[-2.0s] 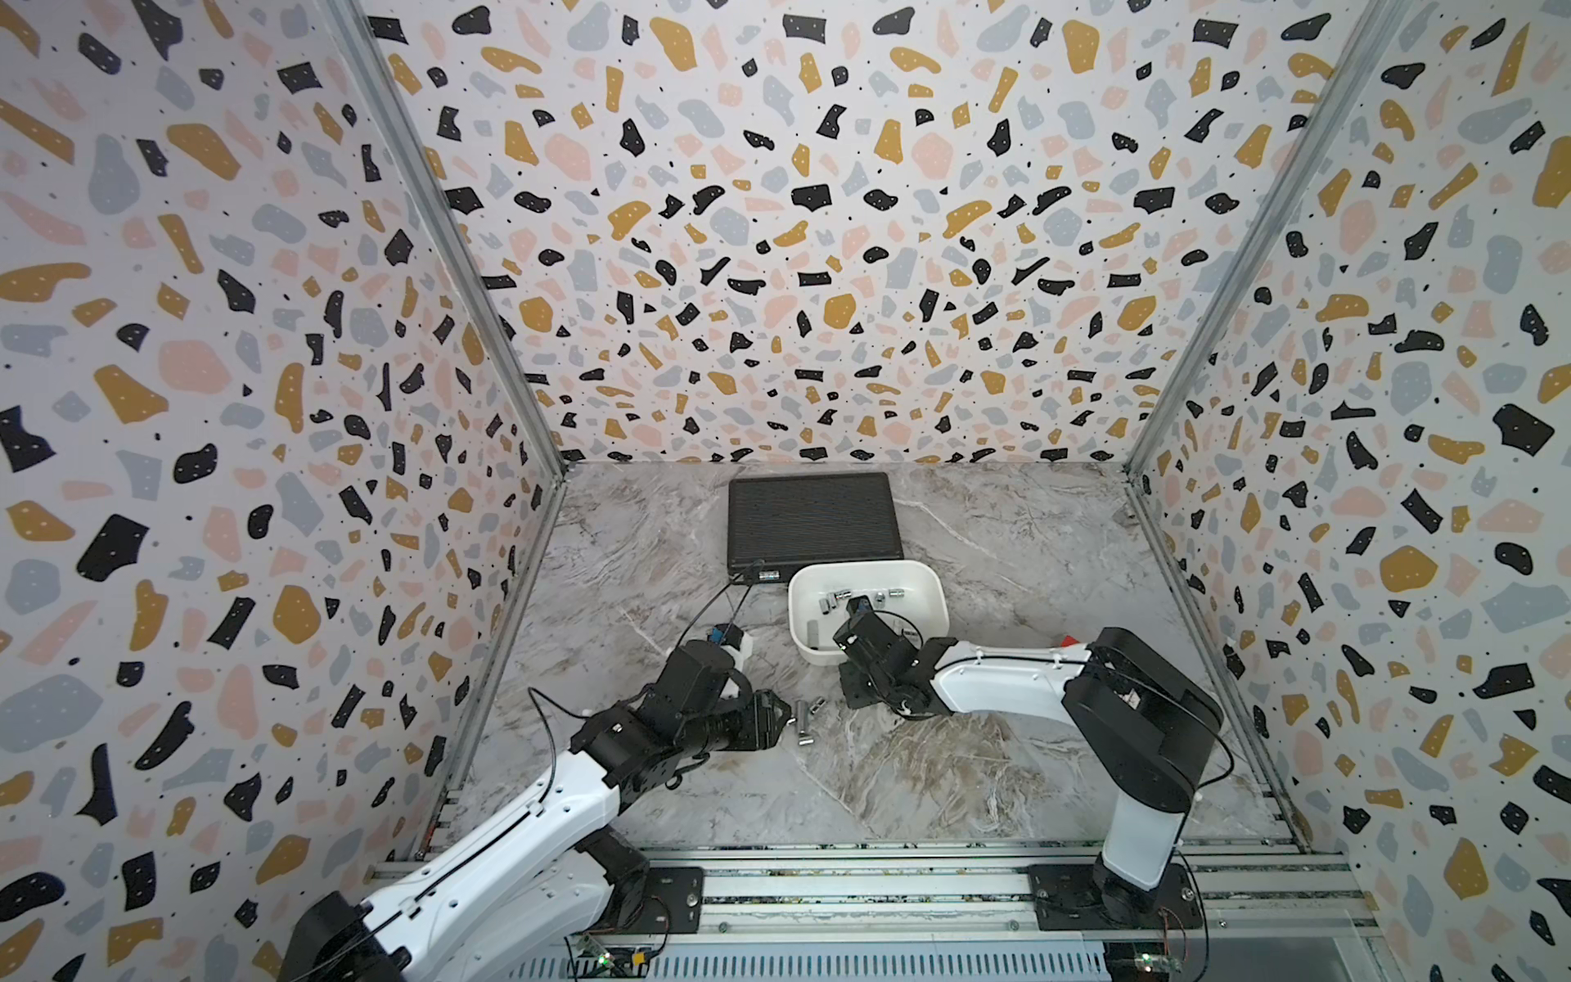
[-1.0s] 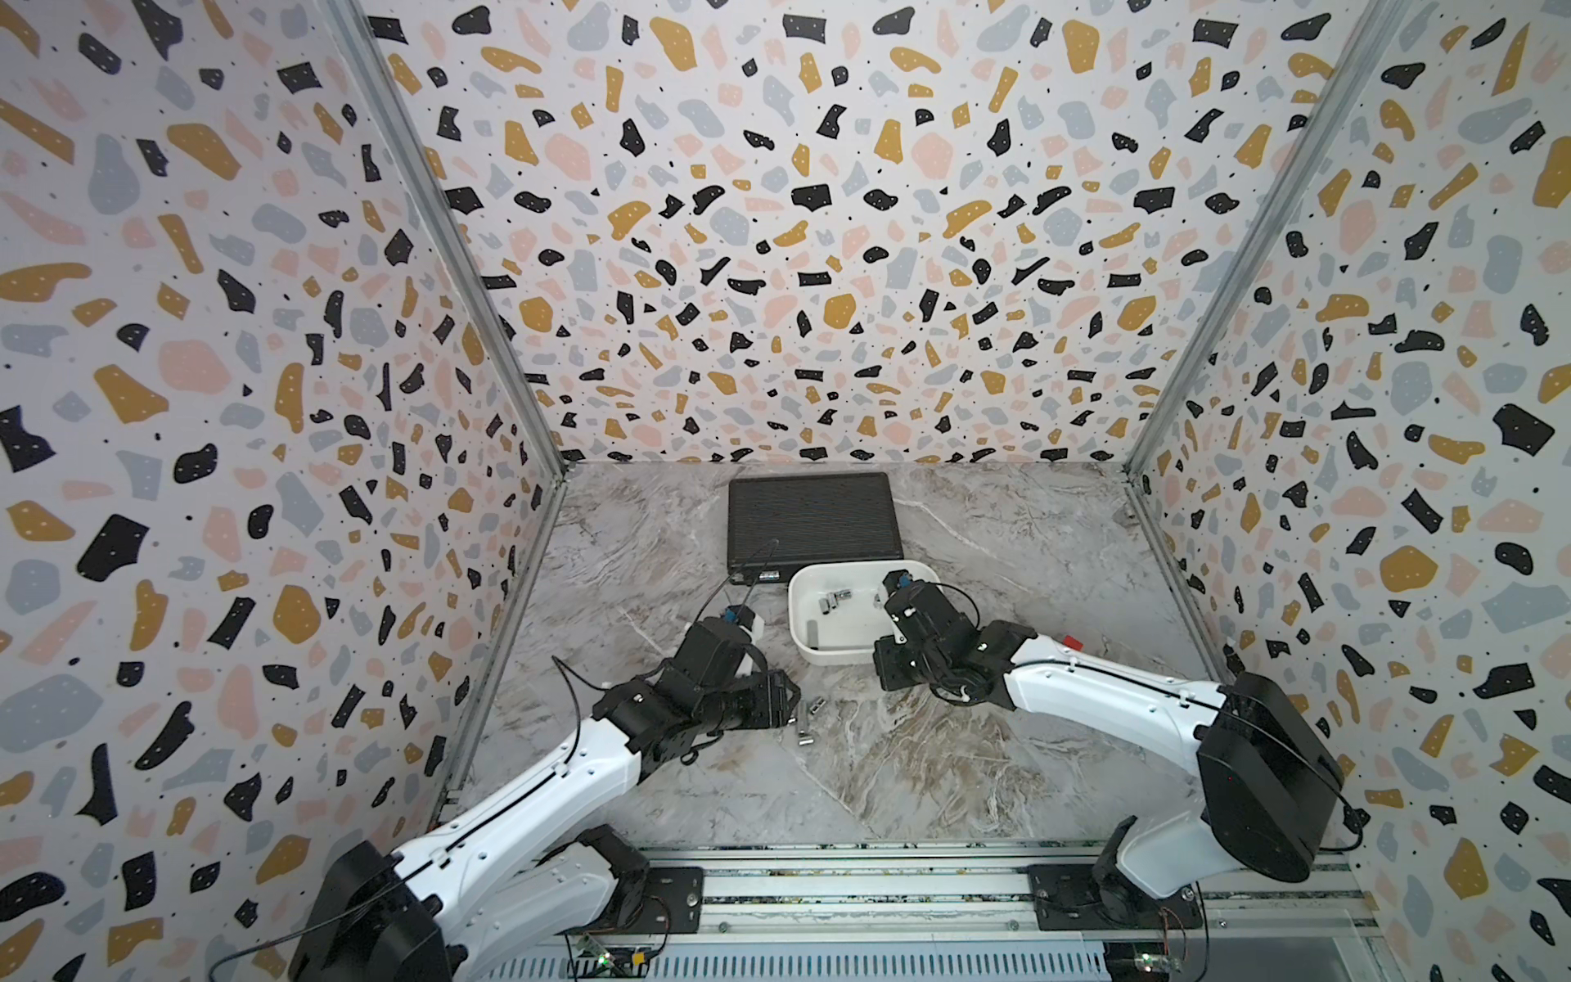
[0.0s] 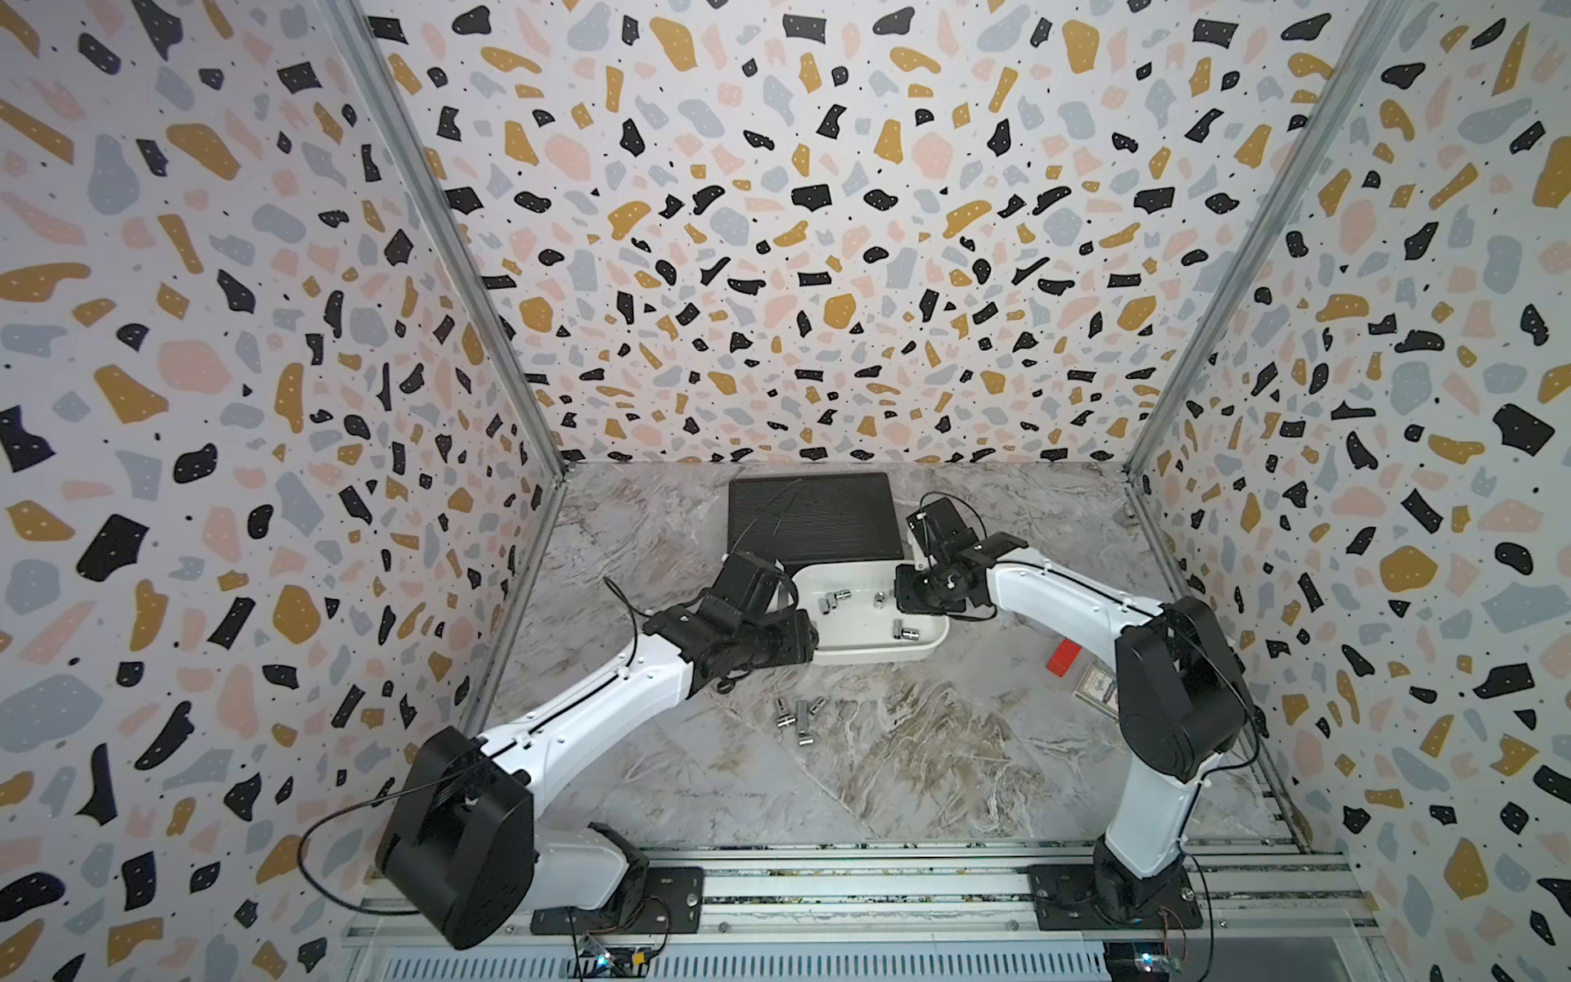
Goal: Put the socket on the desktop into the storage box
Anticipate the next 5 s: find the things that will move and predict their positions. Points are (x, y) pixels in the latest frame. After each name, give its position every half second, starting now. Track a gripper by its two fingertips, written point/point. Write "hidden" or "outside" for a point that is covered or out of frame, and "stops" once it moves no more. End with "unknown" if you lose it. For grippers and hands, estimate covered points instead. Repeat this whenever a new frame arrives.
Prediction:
left gripper: (810, 651)/(815, 633) (805, 653)/(810, 636) (803, 657)/(806, 640) (800, 660)/(803, 643) (794, 673)/(796, 655) (791, 679)/(793, 662) (788, 688)/(793, 671) (796, 700)/(810, 687) (802, 706)/(821, 698) (809, 711)/(831, 706) (812, 718)/(834, 713)
right gripper: (898, 609)/(908, 611) (903, 604)/(913, 606) (902, 603)/(916, 606) (901, 601)/(918, 606) (907, 593)/(916, 604) (906, 605)/(914, 618) (912, 634)/(919, 647) (911, 674)/(918, 685) (919, 699)/(927, 709) stops

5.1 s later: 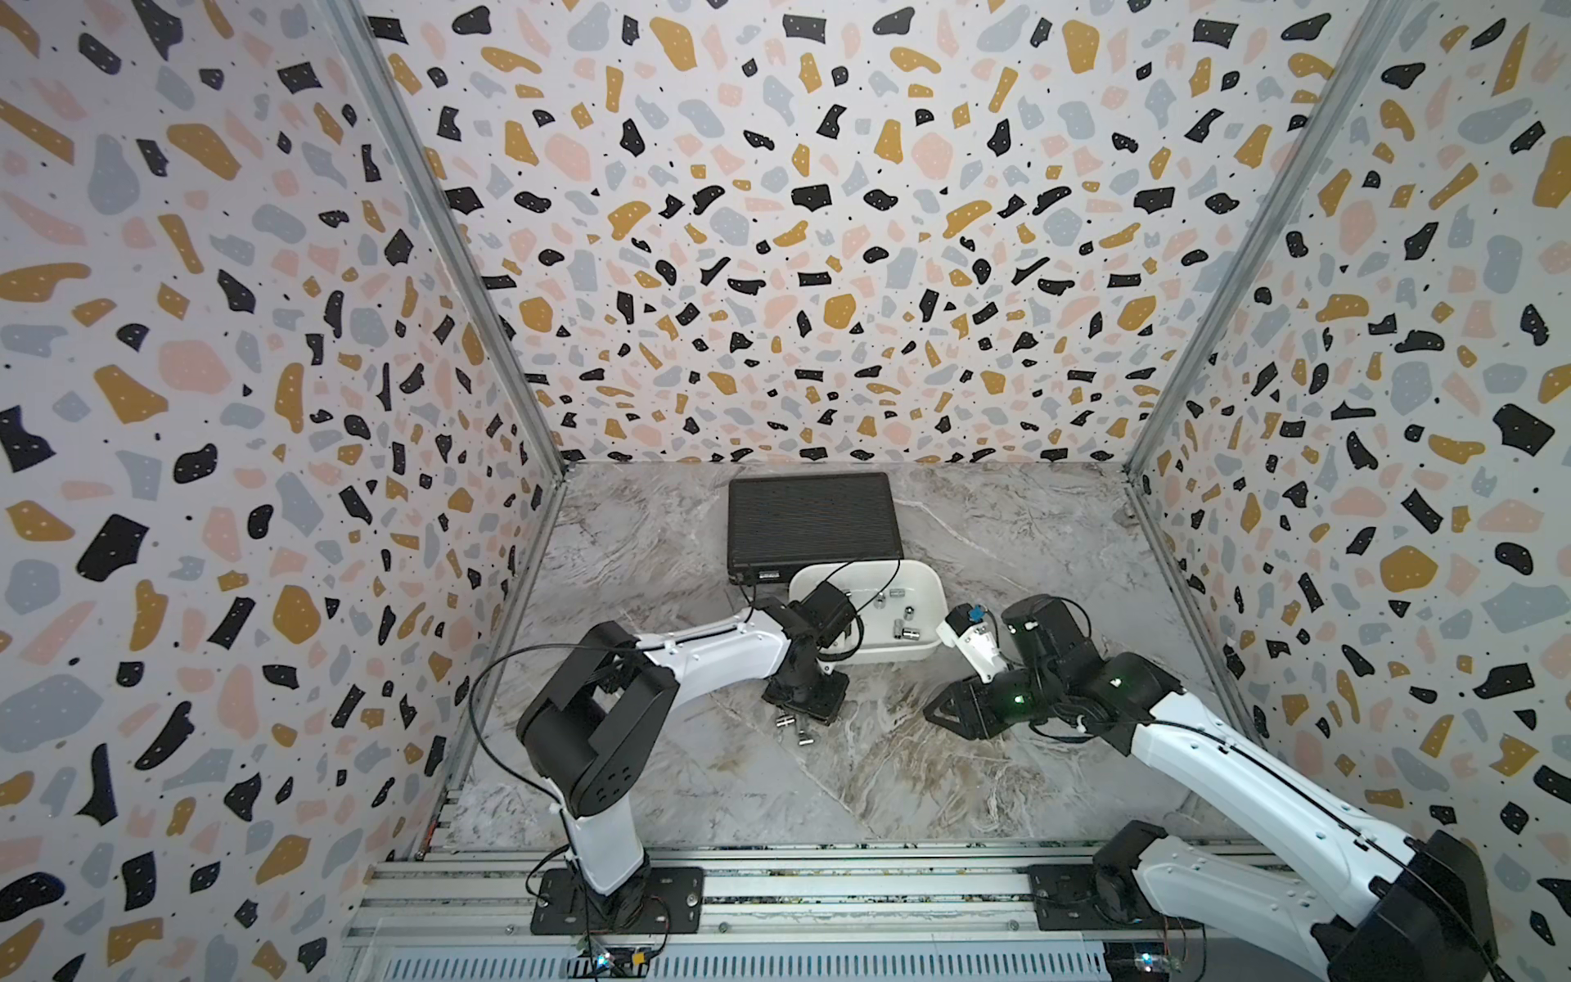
left gripper: (813, 719)/(835, 714) (817, 714)/(837, 713) (820, 705)/(837, 709) (822, 705)/(835, 709) (822, 700)/(835, 705) (844, 655)/(857, 659) (857, 623)/(869, 626) (857, 611)/(869, 614) (856, 611)/(870, 614) (851, 609)/(873, 612) (839, 611)/(861, 612)
right gripper: (923, 709)/(930, 719) (923, 709)/(930, 719) (923, 709)/(930, 719) (923, 709)/(930, 719) (925, 707)/(933, 717) (929, 674)/(937, 686) (930, 646)/(937, 658) stops

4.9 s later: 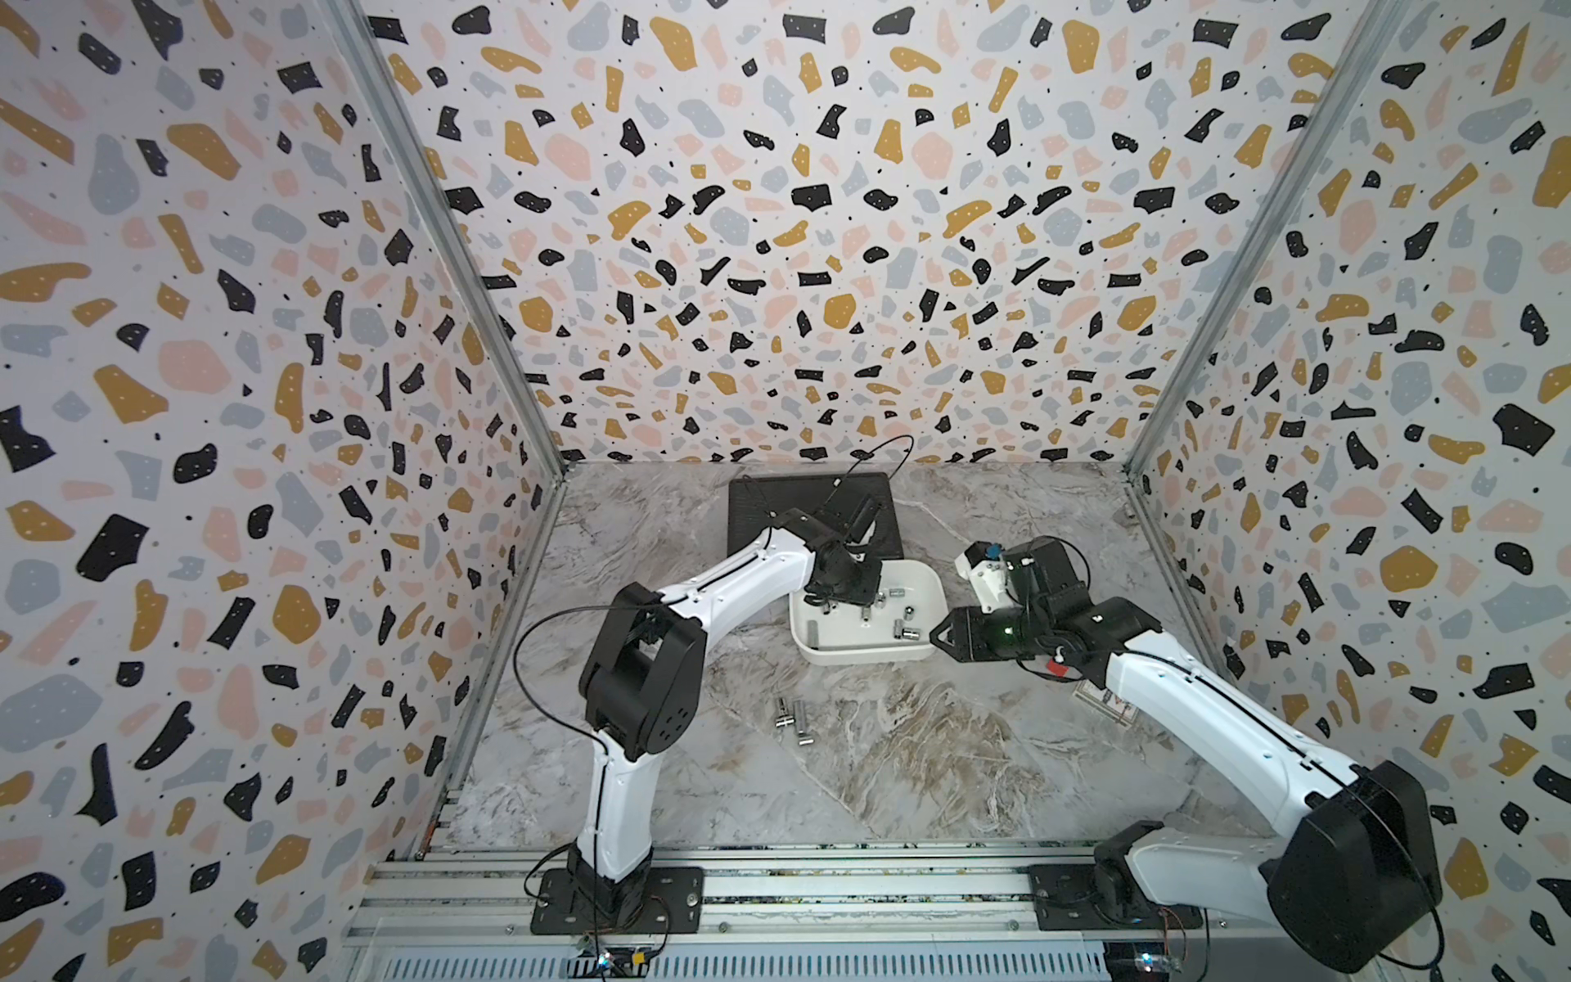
left gripper: (847, 601)/(869, 604) (816, 636)/(838, 635) (784, 683)/(804, 679) (778, 729)/(800, 724) (786, 743)/(810, 740) (790, 746)/(817, 746) (790, 744)/(817, 744) (795, 742)/(813, 742) (795, 741)/(813, 741) (795, 740)/(813, 740) (797, 723)/(815, 723)
right gripper: (928, 636)/(935, 648) (916, 646)/(924, 658) (901, 671)/(908, 684) (898, 714)/(906, 724) (910, 724)/(917, 734) stops

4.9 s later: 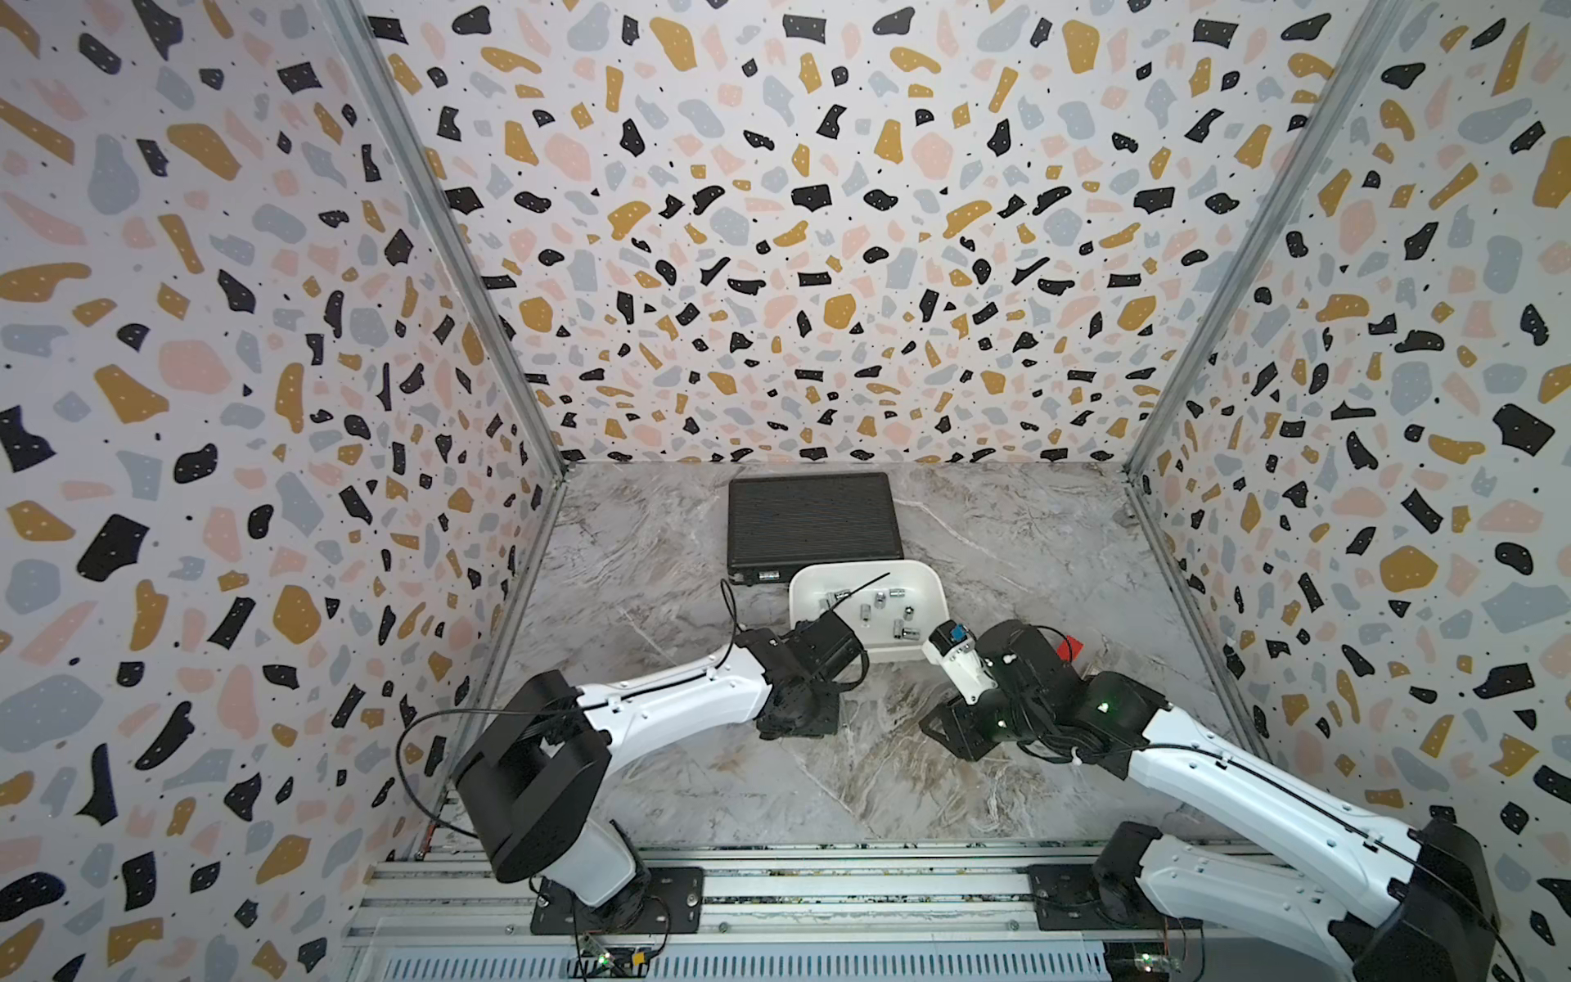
left gripper: (795, 732)/(813, 732) (811, 669)/(828, 669) (820, 616)/(837, 616) (820, 607)/(837, 607) (818, 610)/(839, 610) (816, 607)/(840, 607) (813, 601)/(837, 601) (806, 609)/(830, 609) (803, 640)/(820, 629) (795, 684)/(805, 667) (786, 720)/(793, 703)
right gripper: (918, 722)/(925, 732) (926, 686)/(933, 698) (930, 657)/(938, 669) (932, 649)/(940, 661) (933, 648)/(940, 660) (933, 647)/(940, 659) (934, 646)/(941, 658) (937, 646)/(944, 658) (938, 652)/(945, 664) (919, 669)/(928, 681) (889, 686)/(901, 699)

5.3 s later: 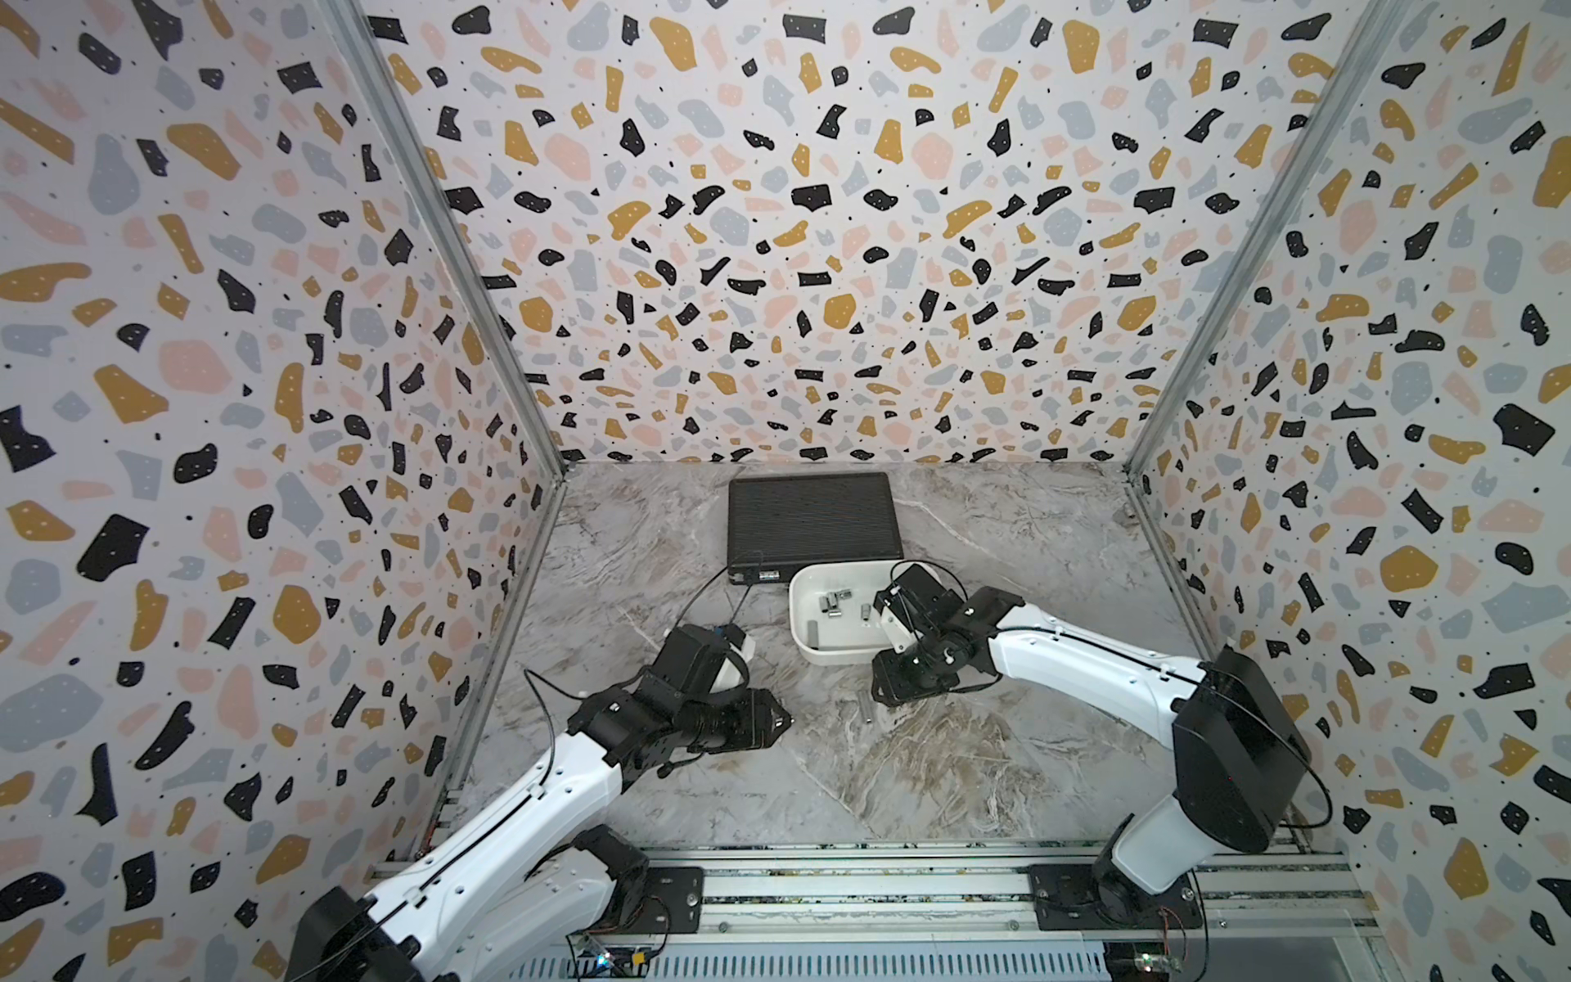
long metal socket: (864, 707) (864, 707) (864, 707) (864, 707) (864, 707) hidden hidden hidden (860, 611) (844, 614) (837, 614)
right gripper: (871, 692)/(886, 705) (855, 706)/(876, 713) (852, 711)/(872, 714) (854, 712)/(871, 713) (858, 705)/(873, 705) (864, 671)/(878, 672) (869, 636)/(884, 638) (870, 608)/(885, 610) (856, 605)/(874, 606) stops

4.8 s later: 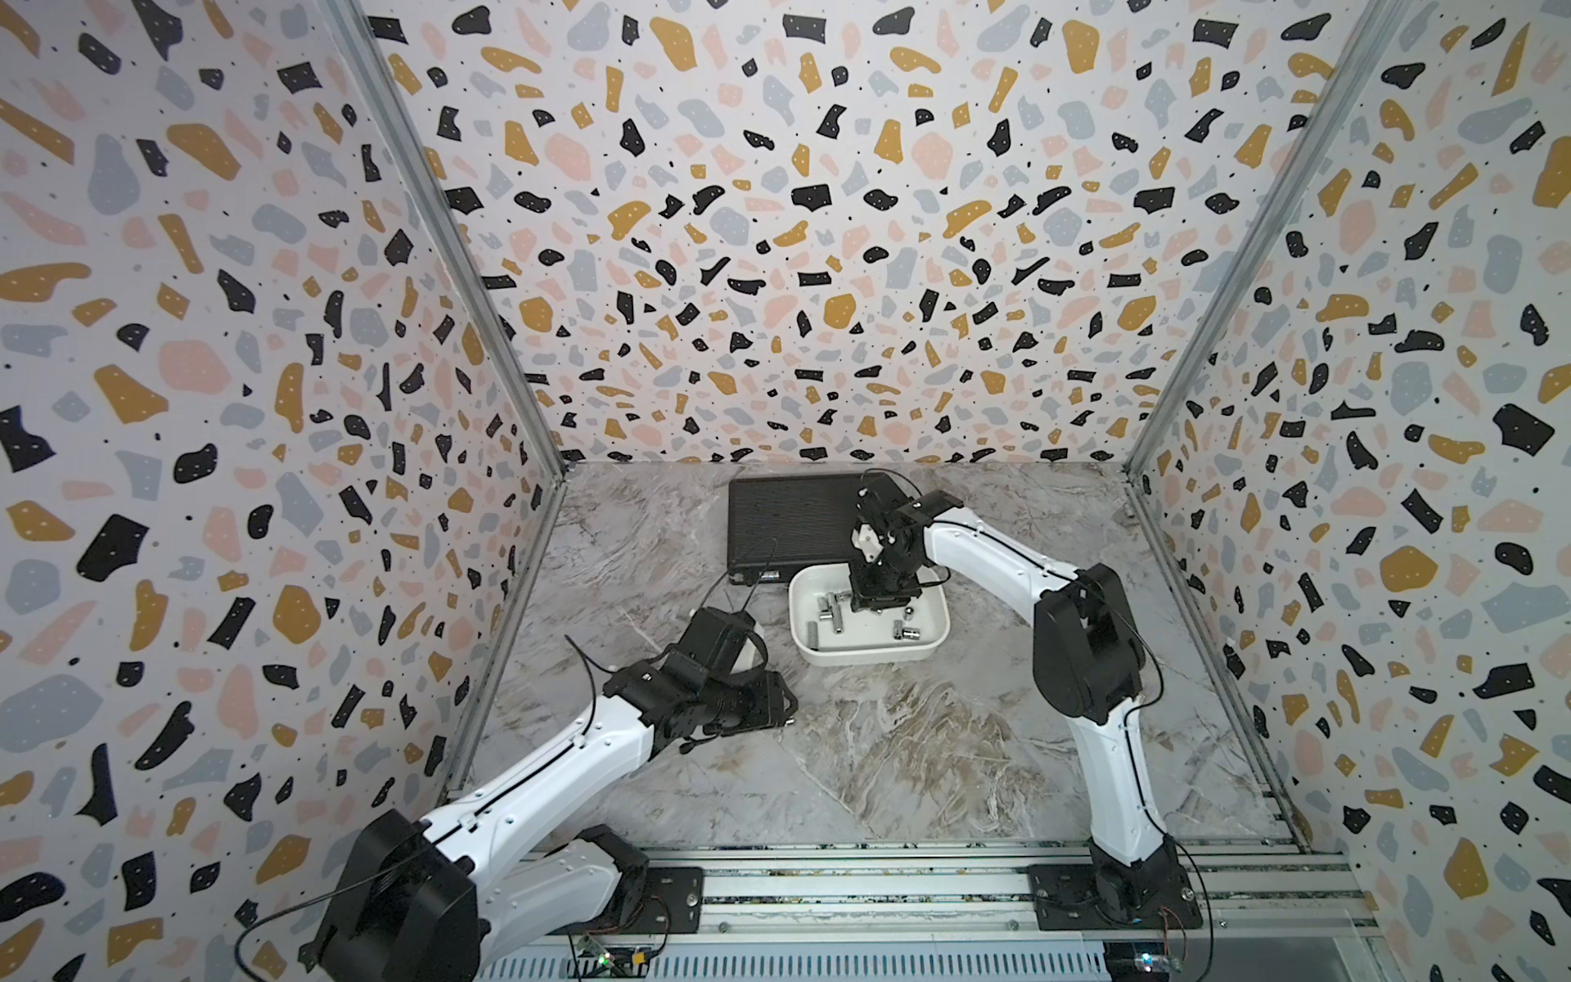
left gripper: (790, 717)/(798, 700) (772, 727)/(781, 710) (769, 730)/(785, 718) (770, 731)/(794, 725) (773, 732)/(799, 729) (771, 732)/(798, 731) (775, 730)/(794, 730) (776, 720)/(793, 720) (776, 709)/(793, 709) (788, 674)/(805, 674) (800, 638)/(817, 638)
right gripper: (854, 606)/(876, 609) (864, 621)/(880, 631) (877, 652)/(890, 664) (891, 688)/(901, 700) stops

